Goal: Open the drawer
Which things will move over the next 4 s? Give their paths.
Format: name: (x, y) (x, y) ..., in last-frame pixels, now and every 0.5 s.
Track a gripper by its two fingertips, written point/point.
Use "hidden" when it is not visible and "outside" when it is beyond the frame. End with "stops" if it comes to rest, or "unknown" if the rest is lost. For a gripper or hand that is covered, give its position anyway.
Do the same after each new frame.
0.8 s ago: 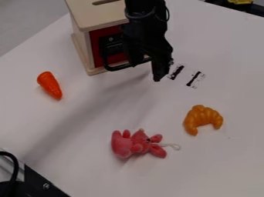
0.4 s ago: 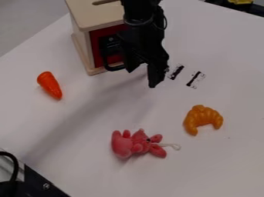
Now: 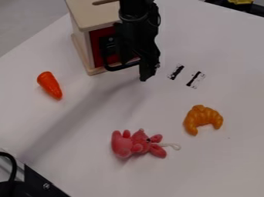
red drawer with black handle: (120, 44) (120, 44) (120, 44) (121, 47) (122, 49) (125, 55) (128, 59) (129, 61) (130, 61)
black robot gripper: (124, 63)/(143, 80) (126, 64)/(140, 79) (128, 65)/(137, 77) (132, 70)/(136, 76) (133, 74)/(136, 79) (138, 84)/(140, 90) (141, 92)/(144, 98) (141, 92)/(149, 109) (141, 89)/(152, 113)

